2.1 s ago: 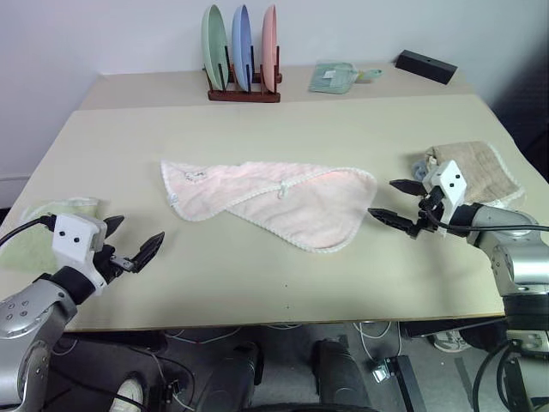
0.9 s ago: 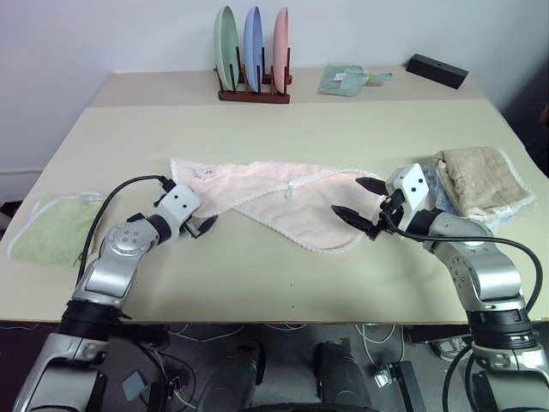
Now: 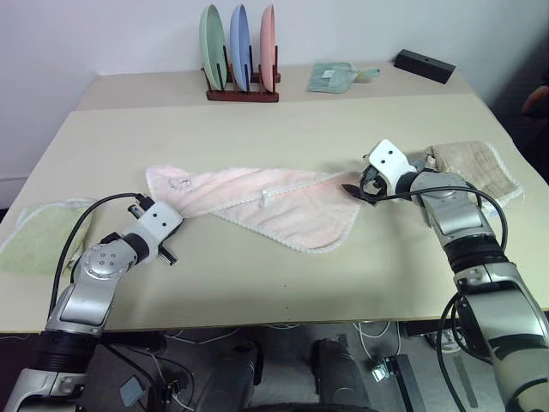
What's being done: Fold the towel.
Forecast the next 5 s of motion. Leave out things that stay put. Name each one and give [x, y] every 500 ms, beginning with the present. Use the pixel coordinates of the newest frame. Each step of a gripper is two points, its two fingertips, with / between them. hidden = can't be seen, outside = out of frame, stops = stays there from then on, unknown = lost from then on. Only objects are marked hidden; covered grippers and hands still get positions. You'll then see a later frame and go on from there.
pink towel: [265, 202] [262, 201] [238, 60] [251, 190] [259, 215] [259, 210] [258, 210] [253, 209] [253, 209] [251, 209] [274, 208]
left gripper: [178, 217]/[183, 221] [174, 218]/[179, 221] [88, 21]/[93, 24] [140, 221]/[145, 224] [144, 231]/[150, 234] [160, 211]/[166, 214] [139, 200]/[165, 211] [113, 190]/[146, 195] [136, 188]/[171, 202] [228, 204]/[256, 226] [264, 209]/[290, 233]
right gripper: [364, 168]/[341, 185] [353, 164]/[347, 168] [388, 12]/[383, 19] [373, 185]/[371, 195] [373, 193]/[369, 201] [358, 178]/[352, 185] [358, 164]/[345, 188] [375, 158]/[354, 182] [372, 199]/[351, 209] [359, 209]/[351, 208] [380, 204]/[377, 199]

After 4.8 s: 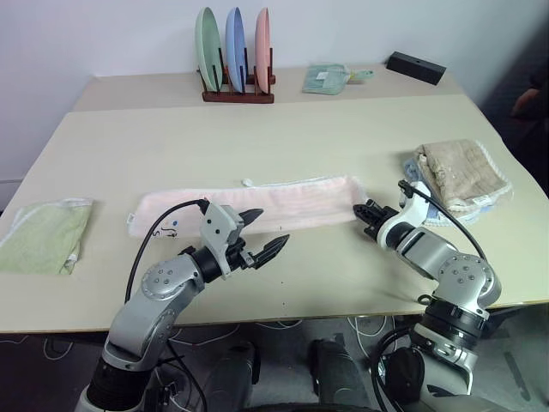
pink towel: [250, 208] [311, 208] [276, 211] [276, 213] [275, 214] [276, 215] [279, 215] [280, 214] [221, 203] [235, 209] [241, 212]
left gripper: [264, 209]/[290, 234] [264, 209]/[290, 232] [263, 209]/[289, 232] [245, 214]/[272, 231] [227, 218]/[255, 231] [208, 226]/[238, 232] [208, 229]/[223, 219] [206, 227]/[211, 220] [144, 188]/[148, 183] [235, 216]/[240, 214] [228, 211]/[240, 216]
right gripper: [355, 211]/[353, 206] [416, 194]/[413, 188] [309, 215]/[306, 218] [306, 212]/[303, 215] [303, 209]/[300, 212] [305, 201]/[302, 203] [293, 182]/[284, 218] [287, 181]/[277, 225] [289, 184]/[279, 229] [291, 184]/[280, 227] [291, 186]/[282, 220]

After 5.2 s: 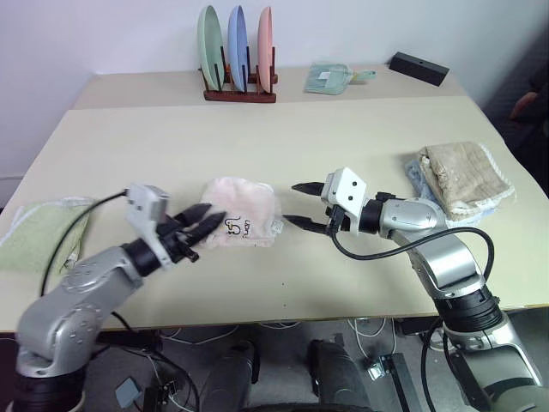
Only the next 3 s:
pink towel: [241, 213] [238, 216] [237, 217] [239, 216] [214, 204] [40, 168] [36, 223]
left gripper: [212, 204]/[227, 212] [220, 202]/[223, 203] [214, 214]/[223, 207] [206, 224]/[220, 206] [191, 211]/[196, 205] [18, 177]/[19, 172] [7, 245]/[3, 232]
right gripper: [291, 187]/[282, 216] [248, 203]/[244, 207] [257, 202]/[251, 222] [264, 192]/[253, 234] [264, 191]/[253, 238] [267, 194]/[256, 239] [276, 188]/[263, 229]

